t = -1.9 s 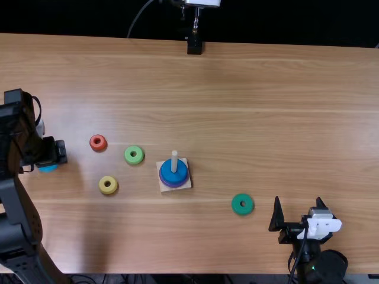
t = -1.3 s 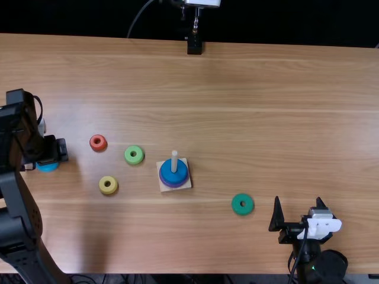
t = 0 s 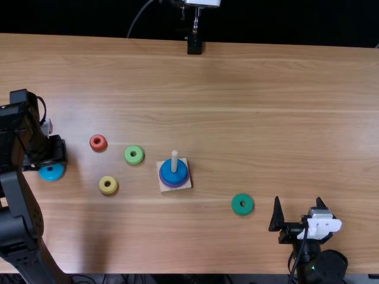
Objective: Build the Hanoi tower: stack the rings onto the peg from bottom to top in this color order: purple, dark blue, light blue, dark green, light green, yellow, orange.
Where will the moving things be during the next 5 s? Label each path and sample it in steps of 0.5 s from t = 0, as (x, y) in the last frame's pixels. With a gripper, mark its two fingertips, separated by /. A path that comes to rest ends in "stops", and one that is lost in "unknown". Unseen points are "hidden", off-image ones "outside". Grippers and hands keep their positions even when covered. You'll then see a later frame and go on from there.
light blue ring: (52, 170) (46, 167) (62, 159) (96, 148) (127, 144) (147, 147) (159, 150) (167, 154) (173, 155) (174, 155) (174, 164)
robot's left gripper: (39, 167)/(63, 161) (33, 164)/(59, 159) (50, 154)/(77, 151) (84, 139)/(111, 141) (117, 133)/(144, 137) (137, 138)/(163, 143) (150, 140)/(177, 145) (155, 144)/(182, 149) (162, 146)/(188, 151) (164, 145)/(190, 150) (164, 149)/(196, 155)

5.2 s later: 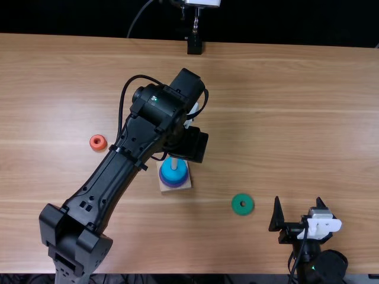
robot's left gripper: (164, 149)/(199, 156) (157, 138)/(195, 143) (102, 101)/(142, 95) (65, 105)/(107, 99) (45, 161)/(86, 156) (53, 193)/(90, 189) (55, 194)/(94, 192) (58, 194)/(98, 195) (59, 198)/(99, 199) stops

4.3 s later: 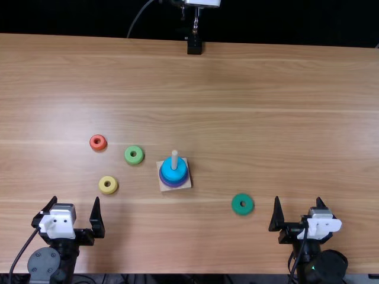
robot's right gripper: (277, 197)/(316, 197) (277, 197)/(316, 197) (277, 198)/(316, 198) (291, 186)/(336, 186) (273, 167)/(315, 161) (250, 189)/(287, 180) (246, 189)/(282, 187) (235, 199)/(270, 193) (226, 201)/(260, 195) (225, 203)/(259, 199) (223, 203)/(257, 199)

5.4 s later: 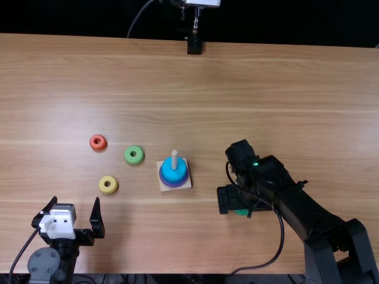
dark green ring: (243, 204) (241, 206) (241, 205) (223, 196) (205, 179) (190, 161) (180, 155) (176, 154) (175, 154) (174, 157) (173, 164)
robot's right gripper: (222, 207)/(256, 203) (227, 203)/(248, 202) (226, 202)/(248, 200) (206, 194)/(229, 189) (188, 177)/(212, 168) (174, 155)/(198, 147) (164, 147)/(188, 139) (159, 151)/(183, 142) (159, 151)/(182, 142) (158, 154)/(181, 145) (153, 156)/(185, 143)

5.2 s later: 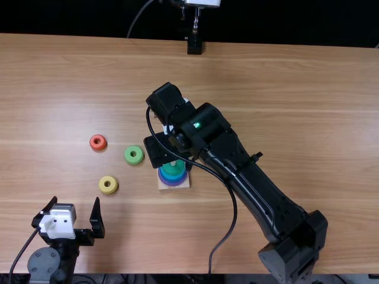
robot's right gripper: (151, 154)/(184, 141) (160, 132)/(198, 120) (233, 114)/(274, 107) (289, 149)/(334, 147) (294, 183)/(338, 185) (290, 193)/(332, 195) (280, 198)/(319, 200) stops

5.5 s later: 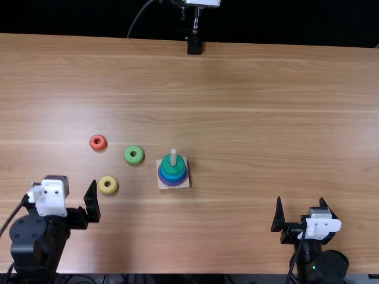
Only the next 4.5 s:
robot's left gripper: (53, 180)/(95, 181) (64, 149)/(104, 150) (86, 143)/(124, 149) (107, 149)/(140, 163) (114, 152)/(145, 167) (116, 149)/(146, 164) (117, 148)/(147, 162) (124, 151)/(140, 159) (124, 151)/(140, 159) (128, 146)/(136, 150)

